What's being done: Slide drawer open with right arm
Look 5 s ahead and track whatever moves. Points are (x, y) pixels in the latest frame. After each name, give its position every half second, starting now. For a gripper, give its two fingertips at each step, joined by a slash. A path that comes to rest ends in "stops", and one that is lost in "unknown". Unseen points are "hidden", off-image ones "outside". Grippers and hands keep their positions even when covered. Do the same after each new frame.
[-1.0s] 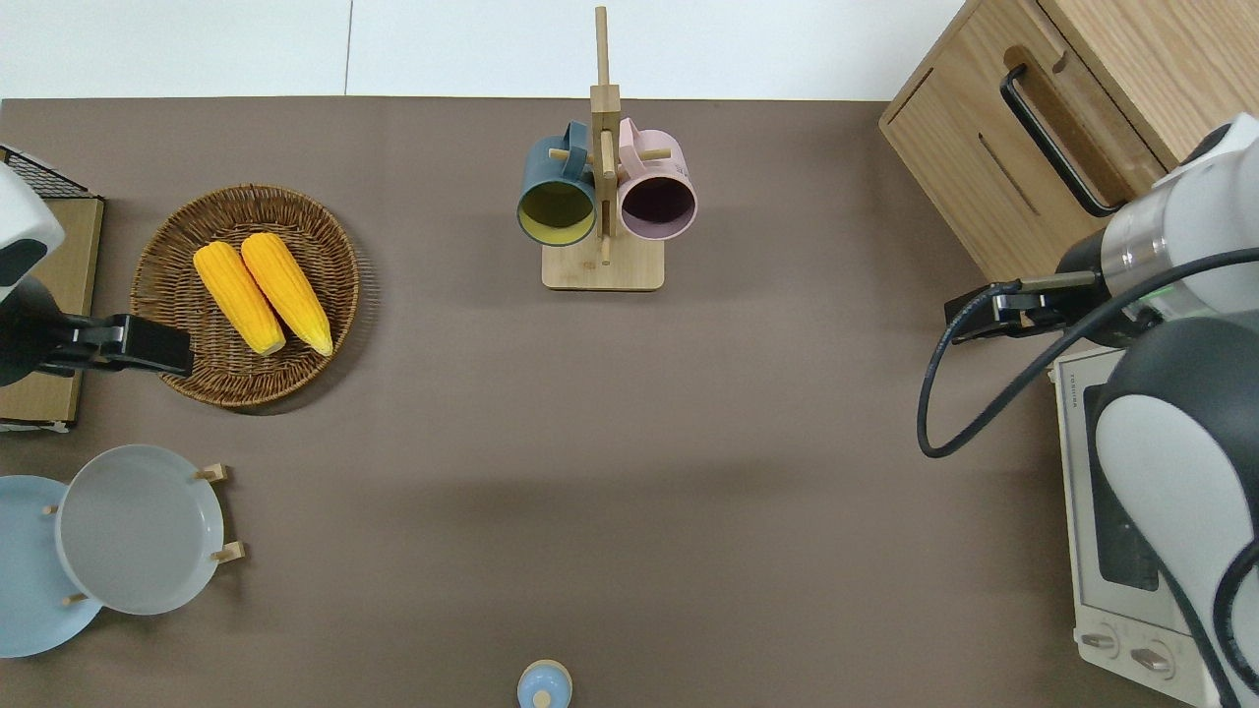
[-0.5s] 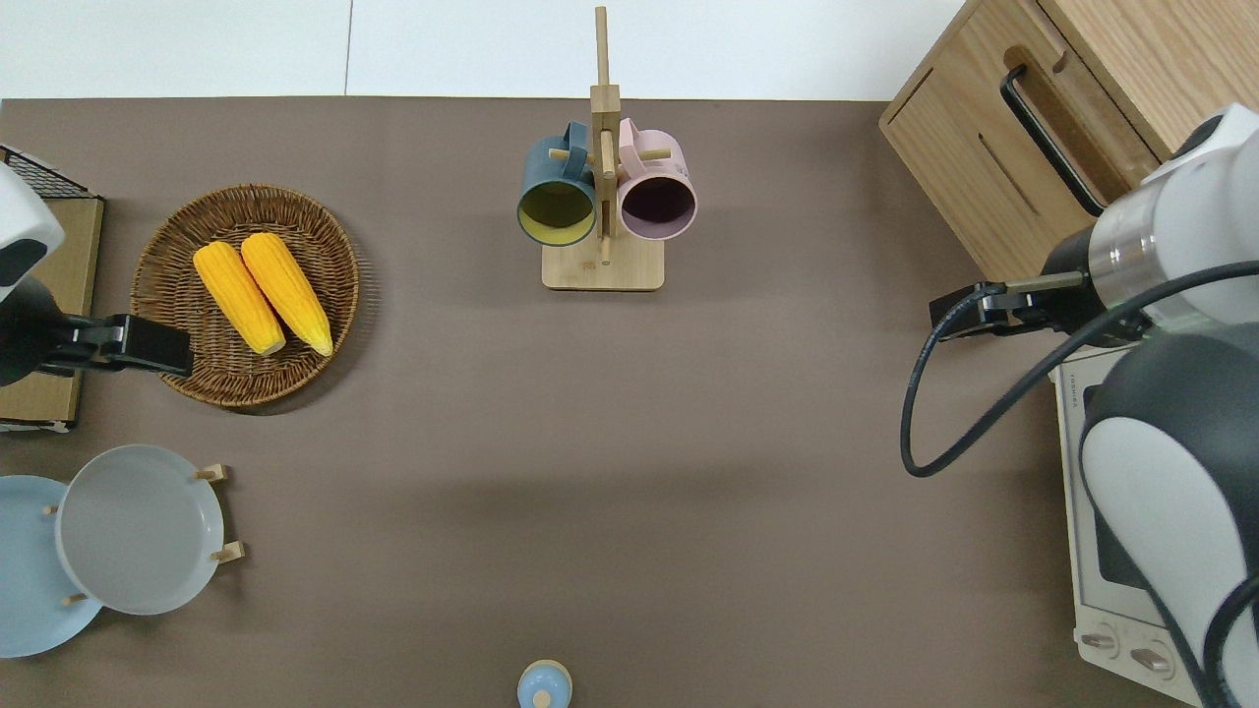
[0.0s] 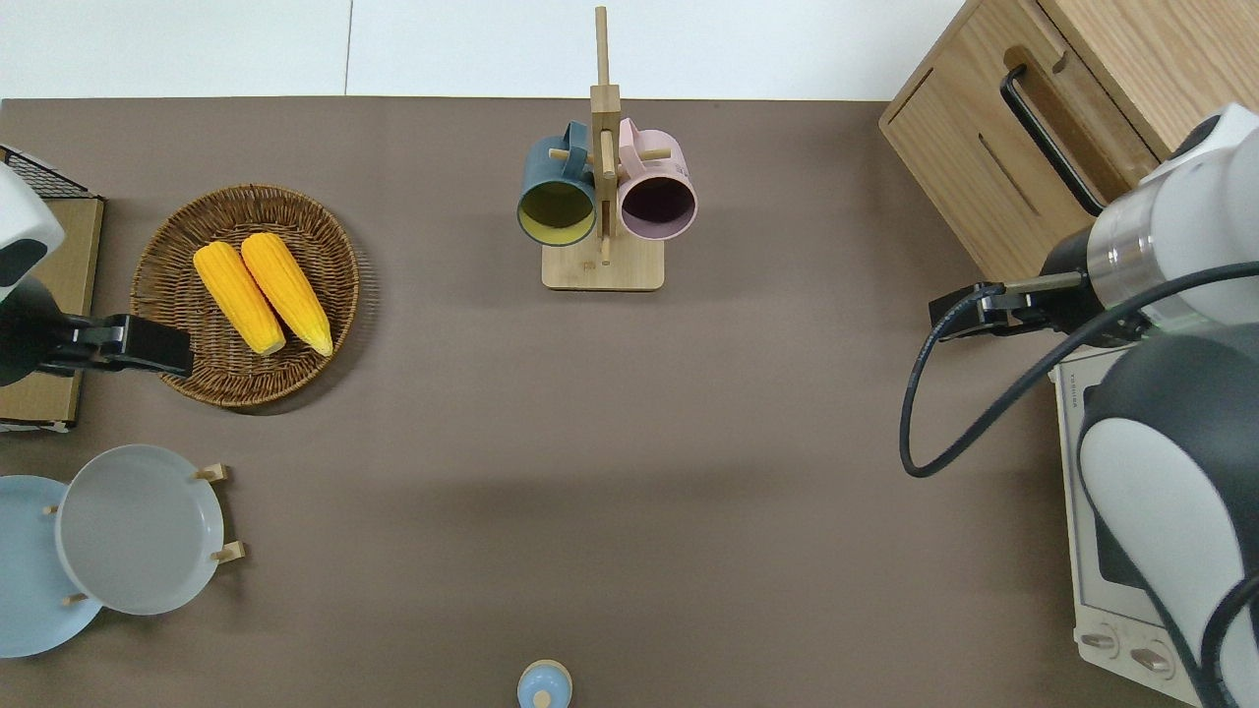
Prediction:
wooden drawer with black handle: (1194, 73) (1194, 73) (1194, 73) (1194, 73) (1194, 73) (1194, 73) (1194, 73) (1194, 73) (1194, 73) (1187, 77) (1154, 97)
robot's right gripper: (1057, 318)/(950, 328) (1088, 311)/(977, 322) (1106, 289)/(982, 318) (1088, 230)/(977, 282) (1090, 151)/(1002, 216) (1060, 130)/(992, 186) (1059, 123)/(998, 172) (1091, 119)/(1035, 160) (1087, 125)/(1062, 143) (1078, 133)/(1067, 141) (1041, 155)/(1031, 162)

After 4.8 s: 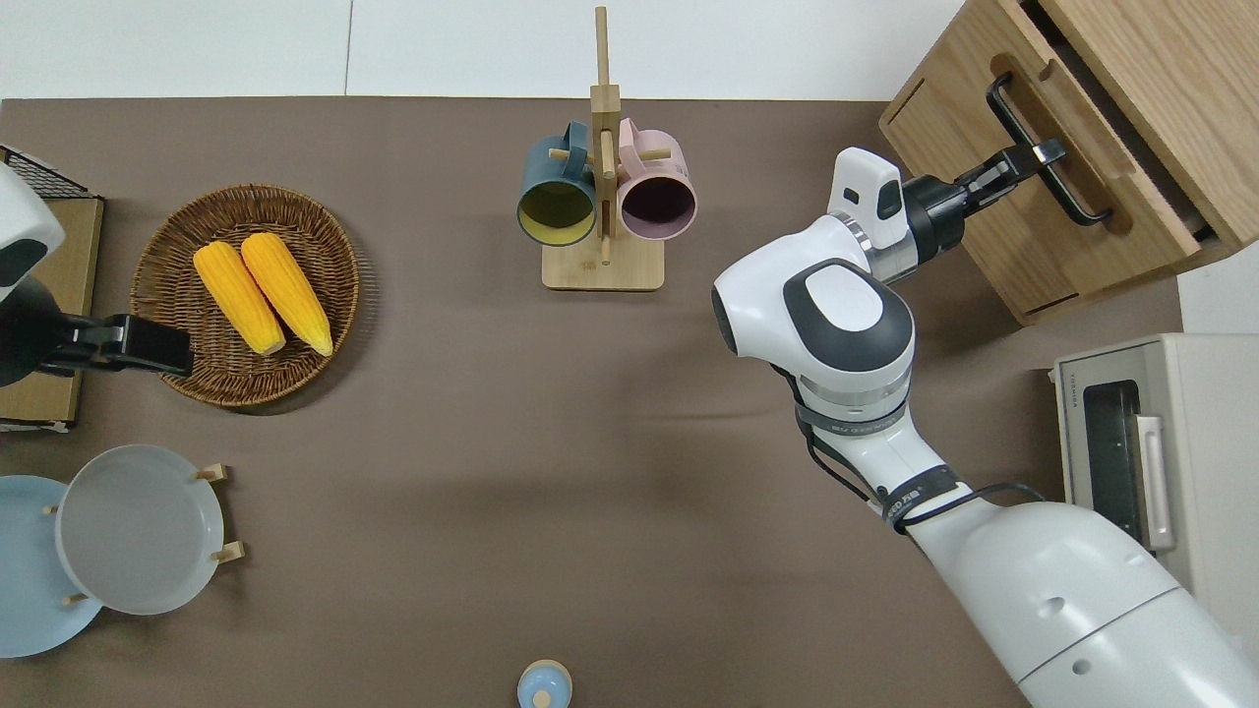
wooden drawer with black handle: (1178, 83) (1119, 119) (1059, 156) (1002, 191) (988, 201) stops
robot's right gripper: (1065, 140)/(1055, 148) (994, 183)/(985, 190) (933, 220)/(926, 226) (871, 263)/(865, 268) (858, 271)/(852, 276) (867, 267)/(848, 282) (856, 268)/(822, 295) (812, 295)/(775, 320) (821, 341)/(748, 366) (888, 356)/(779, 371) (993, 335)/(871, 327)

